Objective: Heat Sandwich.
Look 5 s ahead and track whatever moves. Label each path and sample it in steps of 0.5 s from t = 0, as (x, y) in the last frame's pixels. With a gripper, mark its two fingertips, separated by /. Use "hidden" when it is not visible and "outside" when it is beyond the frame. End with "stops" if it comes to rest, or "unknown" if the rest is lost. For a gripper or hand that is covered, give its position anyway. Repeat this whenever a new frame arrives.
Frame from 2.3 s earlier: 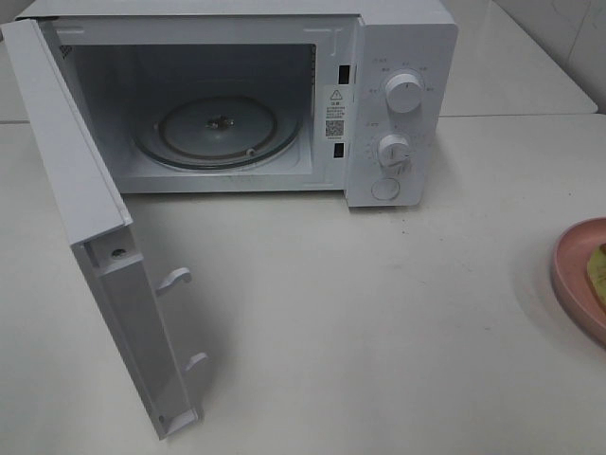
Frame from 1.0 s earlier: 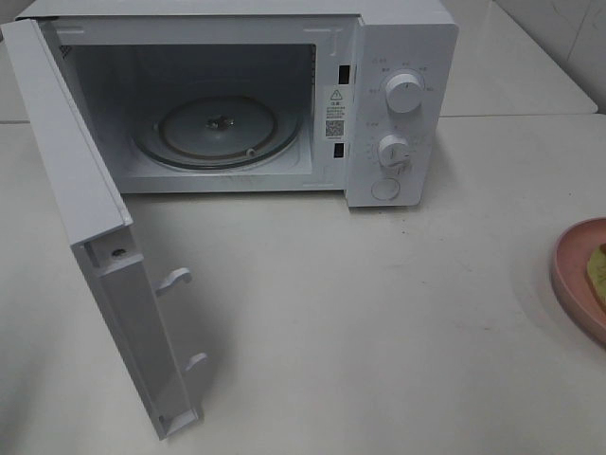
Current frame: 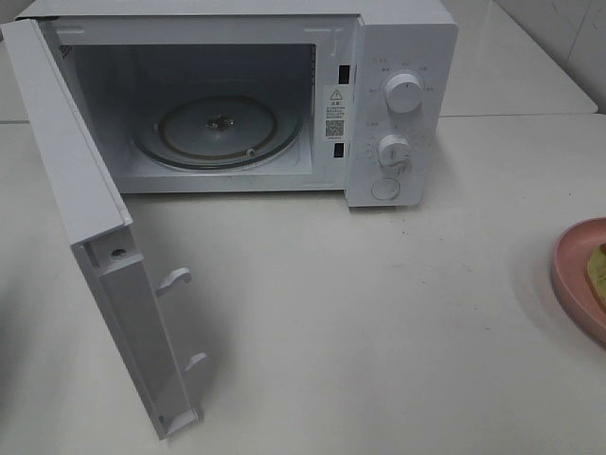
white microwave door: (95, 218) (95, 218) (95, 218) (135, 200) (174, 172) (189, 149) (193, 135) (194, 124) (194, 117) stops
left gripper: outside outside (48, 185)/(56, 256) (99, 190)/(112, 256) (161, 155)/(186, 213) (215, 144)/(250, 195) (249, 116)/(289, 161) (275, 96)/(318, 135) (301, 90)/(343, 127) (298, 96)/(340, 132) (289, 104)/(330, 139)

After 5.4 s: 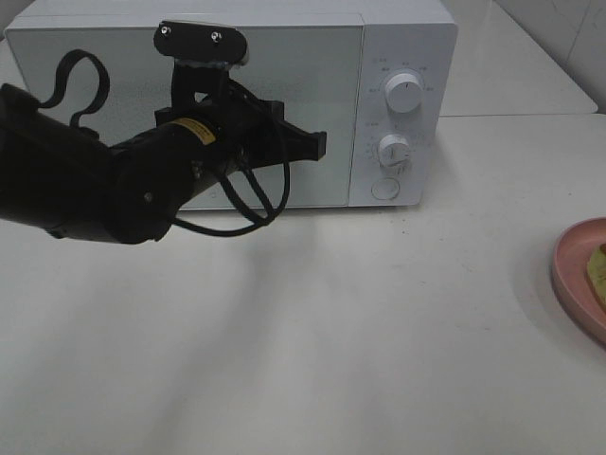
left gripper: (281, 110)/(323, 144) (285, 194)/(312, 229) (266, 282)/(282, 317) (145, 278)/(160, 329) (25, 228)/(45, 287) outside outside outside outside outside outside

